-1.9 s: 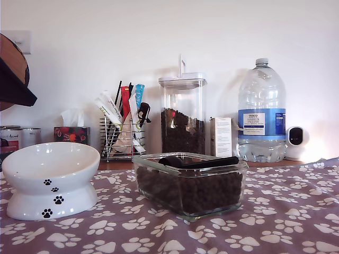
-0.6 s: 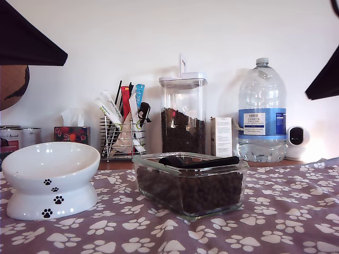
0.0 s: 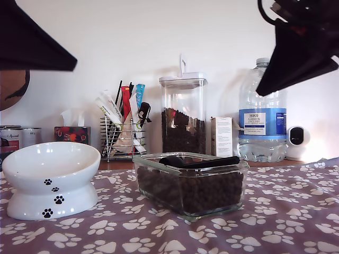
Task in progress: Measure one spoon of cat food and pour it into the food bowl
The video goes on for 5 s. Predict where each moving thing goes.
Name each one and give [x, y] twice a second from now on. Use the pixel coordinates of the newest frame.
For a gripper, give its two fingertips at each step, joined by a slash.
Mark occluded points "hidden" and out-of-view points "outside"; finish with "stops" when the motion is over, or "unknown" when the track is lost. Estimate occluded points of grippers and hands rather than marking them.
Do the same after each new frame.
black measuring spoon: [195, 163] [195, 163] [195, 163] [195, 163] [195, 163] [195, 163] [194, 163] [196, 159] [196, 152] [204, 152] [203, 130]
left gripper: [73, 70]/[77, 61] [86, 104]/[91, 96] [90, 114]/[95, 106] [89, 115]/[94, 107] [89, 116]/[94, 107] [89, 116]/[94, 107] [89, 116]/[94, 107] [89, 117]/[94, 108] [88, 118]/[93, 110] stops
right gripper: [257, 92]/[262, 96] [229, 98]/[238, 103] [215, 118]/[225, 122] [215, 138]/[225, 140] [218, 153]/[229, 152] [222, 164]/[233, 161] [227, 164]/[235, 161] [230, 157]/[237, 155] [231, 149]/[237, 146] [238, 147]/[243, 144] [236, 125]/[242, 124]

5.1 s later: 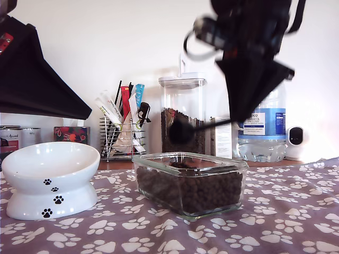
black measuring spoon: [202, 127] [191, 93] [184, 101] [198, 121] [210, 141] [209, 158] [212, 159] stops
left gripper: [87, 119]/[92, 111] [82, 124]/[87, 117] [84, 120]/[88, 112] stops
right gripper: [235, 122]/[241, 121] [220, 80]/[227, 85] [216, 87]/[219, 96] [226, 111]/[230, 120] [235, 136]/[240, 143] [236, 154]/[243, 163] [236, 154]/[247, 168] [236, 153]/[249, 171] [232, 138]/[244, 154] [242, 122]/[249, 129] [253, 87]/[257, 92]

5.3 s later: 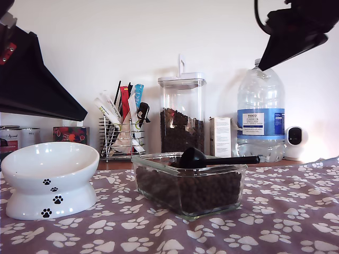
black measuring spoon: [213, 160] [213, 160] [213, 160] [213, 160] [213, 160] [212, 159] [209, 160] [208, 160] [208, 159] [208, 158] [204, 158]
right gripper: [260, 67]/[262, 70] [281, 77]/[283, 78] [274, 137]/[271, 127] [263, 161]/[260, 142] [257, 156]/[255, 137] [250, 167]/[246, 148] [245, 170]/[239, 153] [243, 168]/[239, 150] [246, 168]/[244, 149] [245, 165]/[242, 149] [242, 162]/[240, 149]

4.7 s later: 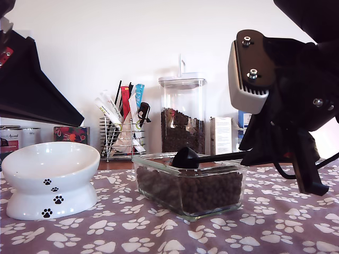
black measuring spoon: [207, 158] [202, 158] [199, 158] [200, 154] [204, 134] [205, 126] [200, 142] [203, 133] [208, 144] [205, 149] [200, 154]
left gripper: [79, 126]/[84, 118] [79, 126]/[84, 118] [78, 128]/[83, 121] [77, 130]/[82, 123] [77, 130]/[82, 123] [77, 130]/[82, 123] [78, 130]/[84, 122] [84, 123]/[89, 115] stops
right gripper: [242, 164]/[240, 148] [241, 161]/[240, 149] [240, 158]/[239, 148] [239, 148]/[239, 139] [242, 125]/[242, 117] [245, 112]/[244, 104] [248, 118]/[242, 112] [244, 104]/[238, 99] [253, 117]/[247, 111] [247, 129]/[241, 121] [237, 134]/[231, 126]

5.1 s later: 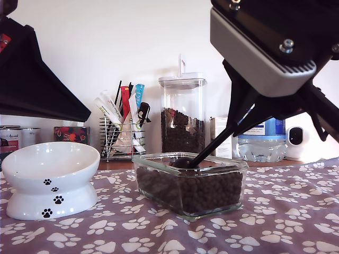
black measuring spoon: [199, 155] [199, 155] [180, 161] [177, 161] [177, 161] [177, 161] [177, 161] [177, 161] [174, 159] [170, 146] [166, 112]
right gripper: [234, 135]/[228, 127] [230, 135]/[225, 125] [225, 138]/[221, 133] [213, 123]/[210, 120] [189, 125]/[184, 109] [161, 132]/[153, 101] [158, 157]/[146, 126] [157, 165]/[147, 146] [149, 157]/[145, 145] [142, 135]/[139, 125] [137, 80]/[139, 69]

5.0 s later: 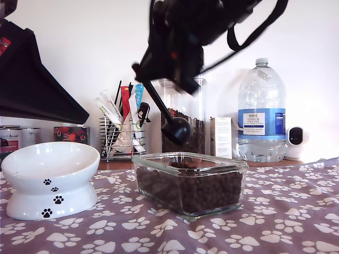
black measuring spoon: [166, 112] [181, 104] [201, 106] [221, 108] [233, 117] [234, 138] [207, 147] [197, 164] [206, 162] [214, 161] [221, 159]
right gripper: [137, 80]/[139, 69] [167, 58]/[169, 53] [209, 62]/[210, 57] [251, 66]/[250, 60] [276, 77]/[274, 71] [275, 99]/[273, 94] [239, 113]/[238, 108] [234, 153]/[233, 148] [242, 150]/[243, 150] [251, 147]/[254, 152] [257, 145]/[263, 154]

